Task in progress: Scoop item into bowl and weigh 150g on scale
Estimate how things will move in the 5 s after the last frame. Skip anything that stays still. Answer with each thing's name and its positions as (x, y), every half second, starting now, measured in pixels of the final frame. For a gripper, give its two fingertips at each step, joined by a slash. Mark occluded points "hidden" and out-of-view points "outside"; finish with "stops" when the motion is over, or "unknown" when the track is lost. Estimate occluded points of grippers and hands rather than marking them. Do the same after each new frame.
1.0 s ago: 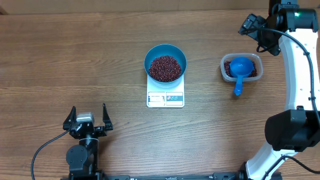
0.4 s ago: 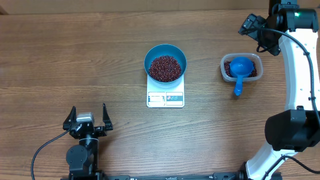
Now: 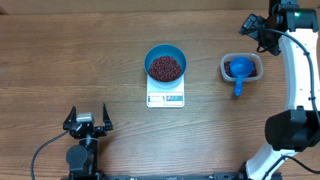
robot's right gripper: (244, 32)/(267, 46) (255, 4)/(280, 18) outside/(301, 13) (271, 37)/(298, 49) (270, 74)/(295, 83) (260, 90)/(281, 98) (242, 97)/(264, 102) (237, 99)/(263, 101) (236, 99)/(262, 100) (233, 100)/(260, 99) (232, 101)/(260, 99)

